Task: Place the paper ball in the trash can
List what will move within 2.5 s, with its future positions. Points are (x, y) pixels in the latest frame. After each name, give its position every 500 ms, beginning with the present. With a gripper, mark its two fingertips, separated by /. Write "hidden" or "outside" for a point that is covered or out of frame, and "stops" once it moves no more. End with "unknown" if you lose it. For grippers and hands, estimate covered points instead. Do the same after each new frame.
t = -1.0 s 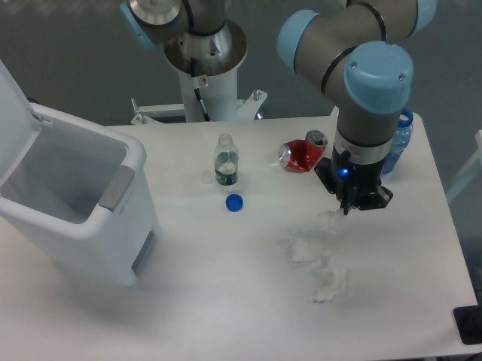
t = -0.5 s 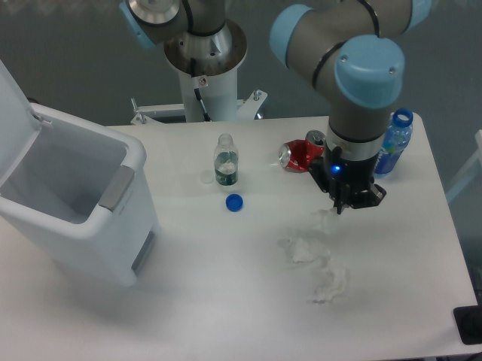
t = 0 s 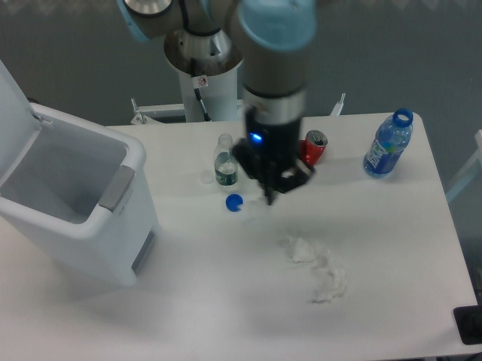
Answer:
white paper ball: (253, 214) (138, 181) hidden hidden hidden hidden
gripper: (272, 198)/(272, 198) (155, 163)/(155, 163) (92, 161)/(78, 148) (109, 173)/(74, 144) (265, 194)/(221, 170) (341, 198)/(302, 173)

